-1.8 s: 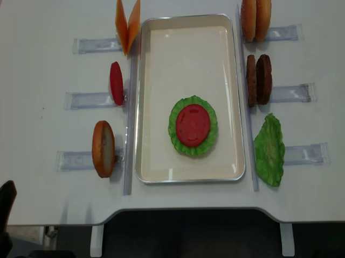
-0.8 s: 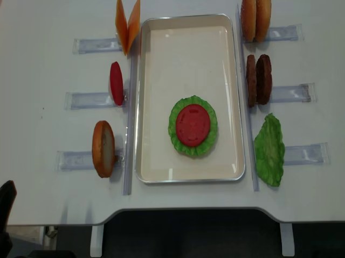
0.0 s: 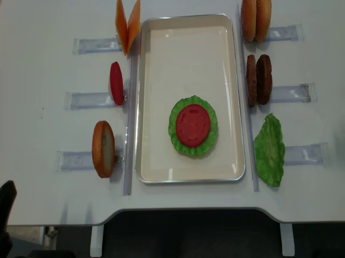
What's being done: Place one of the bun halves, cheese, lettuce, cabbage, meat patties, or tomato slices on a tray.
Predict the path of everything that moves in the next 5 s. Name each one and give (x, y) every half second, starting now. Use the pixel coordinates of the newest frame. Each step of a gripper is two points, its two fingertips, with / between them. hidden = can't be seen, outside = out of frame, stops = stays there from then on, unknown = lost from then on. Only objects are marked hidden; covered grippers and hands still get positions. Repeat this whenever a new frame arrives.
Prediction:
right gripper: outside outside outside outside outside (267, 46)/(296, 46) (259, 53)/(288, 53) (244, 66)/(272, 63) (236, 57)/(263, 56) (235, 63)/(261, 61) (236, 72)/(261, 69)

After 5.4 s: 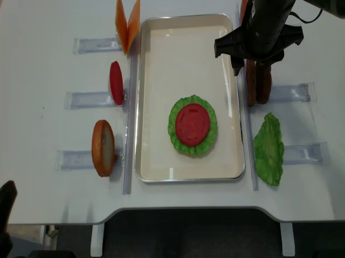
brown meat patty: (251, 81) (251, 81) (251, 81) (252, 80) (253, 80) (254, 81) (253, 83) (227, 92) (201, 101) (178, 110) (174, 118)
right gripper: (236, 76)/(260, 71) (236, 80)/(260, 75) (239, 80)/(259, 75) (244, 78)/(258, 75) (248, 78)/(257, 76) (249, 78)/(259, 76) (250, 79)/(258, 77) (226, 88)/(234, 87) (202, 97)/(209, 96) (180, 106)/(187, 105) (177, 115)/(183, 114)

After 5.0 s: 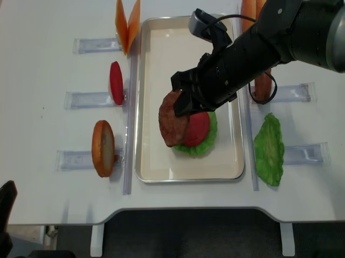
brown meat patty: (174, 118) (183, 119) (188, 114) (187, 121) (187, 121) (187, 120) (188, 120) (190, 121) stops
right gripper: (176, 116)/(183, 114) (186, 117)/(192, 116) (190, 112)/(196, 111) (189, 118)/(195, 117) (189, 118)/(195, 117) (189, 118)/(195, 117) (188, 117)/(197, 117) (186, 113)/(202, 116) (187, 111)/(207, 115) (191, 109)/(211, 112) (201, 99)/(222, 100)

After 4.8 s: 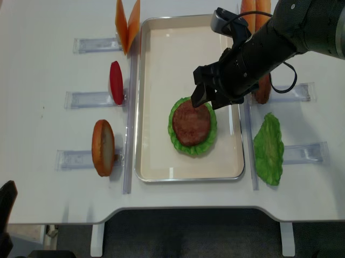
right gripper: (194, 107)/(213, 110) (216, 82)/(240, 79) (254, 46)/(280, 37) (318, 13)/(334, 7) outside outside outside outside outside outside outside

